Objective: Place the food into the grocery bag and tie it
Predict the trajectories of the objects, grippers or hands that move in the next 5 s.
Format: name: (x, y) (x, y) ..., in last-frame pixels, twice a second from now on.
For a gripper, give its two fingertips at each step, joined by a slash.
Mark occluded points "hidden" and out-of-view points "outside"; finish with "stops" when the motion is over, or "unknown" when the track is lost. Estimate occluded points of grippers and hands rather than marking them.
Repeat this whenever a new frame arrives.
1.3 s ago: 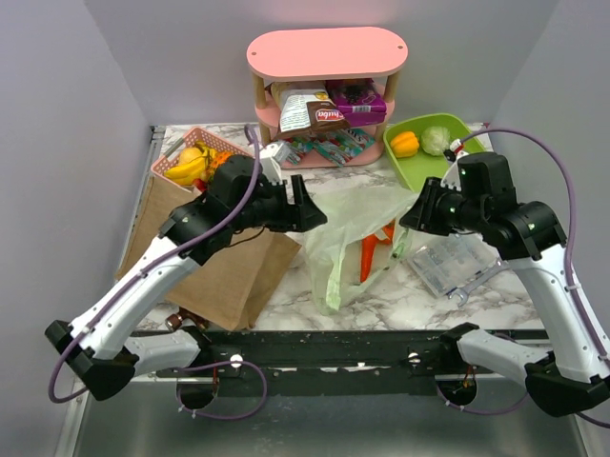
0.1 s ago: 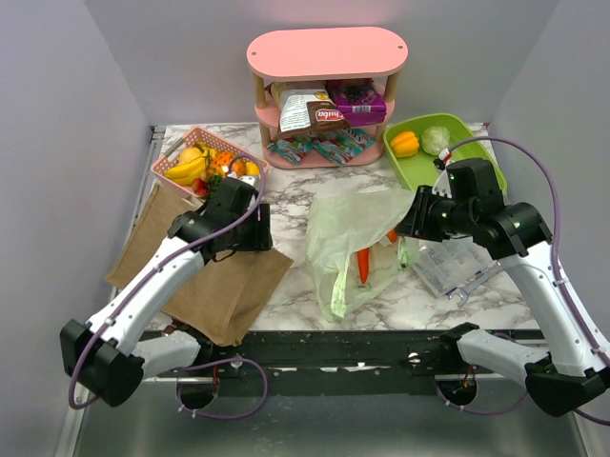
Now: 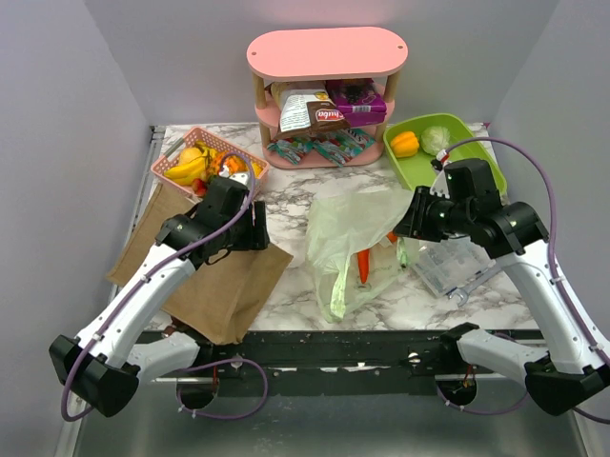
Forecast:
orange toy pineapple: (228, 172) (227, 174) (226, 175) (226, 176) (226, 176) (226, 176) (228, 175) (229, 170) (228, 154) (228, 142) (263, 154)
robot's left gripper: (244, 239)/(267, 239) (227, 192)/(253, 191) (200, 178)/(235, 176) (191, 170)/(224, 165) (201, 164)/(234, 160) (204, 186)/(235, 183) (212, 192)/(232, 189) (223, 191)/(229, 190) (220, 173)/(227, 172) (223, 168)/(230, 167) (245, 176)/(253, 177)

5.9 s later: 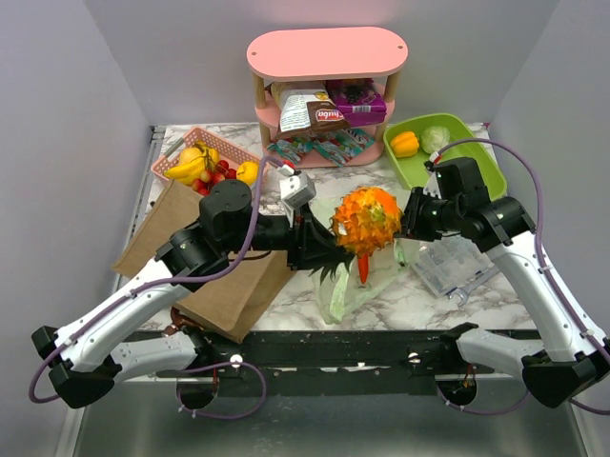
orange toy pineapple: (360, 228) (386, 252) (395, 265) (381, 269) (365, 258) (362, 239) (355, 232) (355, 242) (352, 249) stops
light green plastic grocery bag: (358, 249) (359, 249) (361, 248) (360, 245) (358, 240) (354, 229) (351, 221) (350, 225) (351, 229) stops
red-orange toy carrot: (363, 260) hidden hidden (366, 257) hidden hidden hidden hidden (349, 230) (345, 235) (344, 236)
robot's left gripper: (344, 247)/(346, 254) (367, 270)/(369, 276) (383, 284)/(384, 290) (357, 289)/(360, 293) (346, 277)/(350, 281) (340, 251)/(346, 257) (326, 234)/(332, 239) (319, 215)/(340, 235) (292, 216)/(318, 235) (270, 266)/(297, 279) (299, 271)/(304, 274)

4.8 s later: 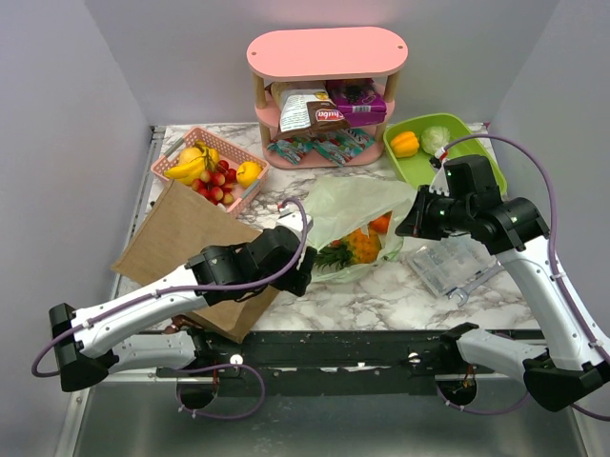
orange toy pineapple: (351, 249) (351, 248) (351, 243) hidden hidden (362, 249) (388, 277) (380, 283) (387, 287) stops
light green plastic grocery bag: (355, 228) (356, 228) (353, 211) (364, 214) (364, 218) (364, 222) (392, 249) (397, 263) (395, 273) stops
red-orange toy carrot: (343, 237) (344, 234) hidden hidden hidden (362, 242) (386, 262) (387, 266) (393, 269) stops
robot's left gripper: (284, 266)/(309, 278) (305, 266)/(306, 266) (311, 172)/(312, 173) (315, 142)/(315, 142) (325, 216)/(325, 216) (355, 200)/(355, 200) (356, 218)/(357, 218) (345, 221)/(353, 225) (322, 254)/(327, 261) (340, 264)/(347, 289) (350, 287)/(355, 314)
robot's right gripper: (399, 230)/(399, 230) (396, 229)/(397, 229) (427, 152)/(427, 152) (438, 144)/(439, 144) (397, 205)/(397, 205) (400, 168)/(401, 168) (391, 207)/(392, 207) (390, 208)/(390, 208) (397, 229)/(397, 229) (408, 242)/(409, 242) (407, 242)/(408, 242)

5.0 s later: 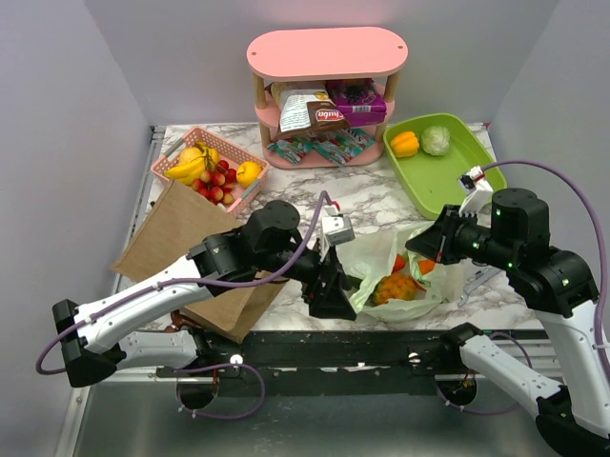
orange toy pineapple: (385, 288) (389, 282) hidden (335, 273) (334, 274) (329, 275) (324, 278) (323, 281) (323, 281) (323, 281) hidden
light green plastic grocery bag: (397, 273) (394, 264) (355, 247) (341, 256) (335, 260) (335, 261) (333, 265) stops
red-orange toy carrot: (396, 266) (387, 266) hidden (335, 262) (333, 263) (328, 263) (327, 264) (326, 265) (324, 266) (330, 267) hidden
robot's left gripper: (352, 289)/(356, 316) (367, 291)/(367, 291) (367, 191)/(367, 191) (361, 217)/(361, 217) (347, 216)/(356, 226) (313, 212)/(324, 224) (289, 204)/(307, 221) (267, 208)/(276, 218) (291, 249)/(295, 258) (318, 280)/(317, 288) (342, 269)/(342, 293)
robot's right gripper: (407, 242)/(408, 242) (405, 235)/(406, 235) (399, 182)/(399, 182) (367, 216)/(367, 216) (353, 214)/(353, 214) (361, 231)/(361, 231) (358, 244)/(358, 244) (334, 244)/(334, 244) (343, 244)/(343, 244) (355, 244)/(356, 244) (365, 242)/(365, 242)

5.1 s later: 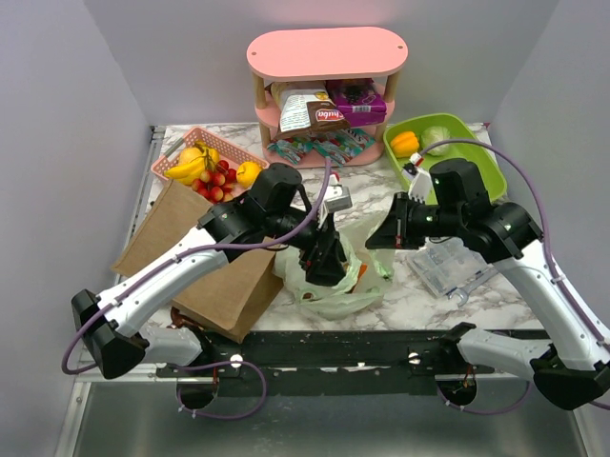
robot's left gripper: (347, 260)/(351, 285) (351, 212)/(370, 232) (322, 167)/(349, 186) (289, 170)/(317, 196) (298, 206)/(312, 236) (315, 224)/(322, 253) (326, 225)/(331, 254) (324, 224)/(333, 254) (331, 220)/(339, 254) stops
robot's right gripper: (368, 243)/(368, 243) (373, 247)/(373, 247) (366, 239)/(366, 239) (348, 235)/(348, 235) (336, 236)/(336, 236) (330, 233)/(331, 234) (331, 227)/(331, 227) (332, 232)/(332, 232) (336, 244)/(336, 244) (336, 246)/(337, 247) (342, 240)/(353, 244)

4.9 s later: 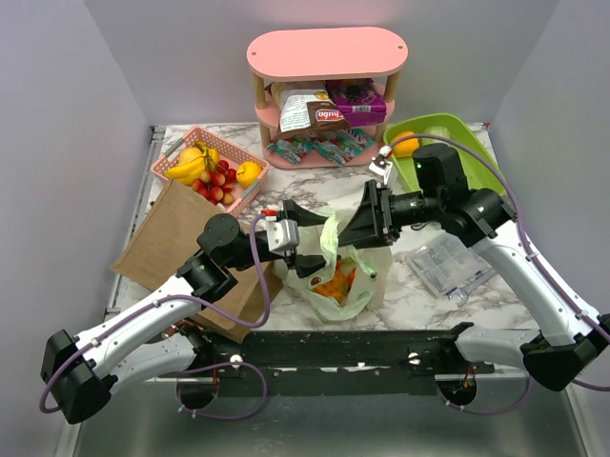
robot's left gripper: (335, 222)/(341, 255) (336, 223)/(342, 256) (337, 222)/(343, 254) (335, 222)/(341, 253) (333, 229)/(337, 250) (326, 209)/(336, 243) (333, 208)/(337, 220) (335, 210)/(335, 212) (334, 209)/(334, 210) (333, 203)/(333, 204) (327, 197)/(336, 219)
robot's right gripper: (337, 241)/(346, 246) (356, 246)/(372, 249) (366, 245)/(378, 247) (367, 229)/(387, 230) (366, 225)/(374, 225) (363, 240)/(369, 239) (360, 244)/(377, 241) (363, 225)/(386, 220) (361, 221)/(365, 220) (358, 237)/(358, 237) (346, 233)/(346, 233)

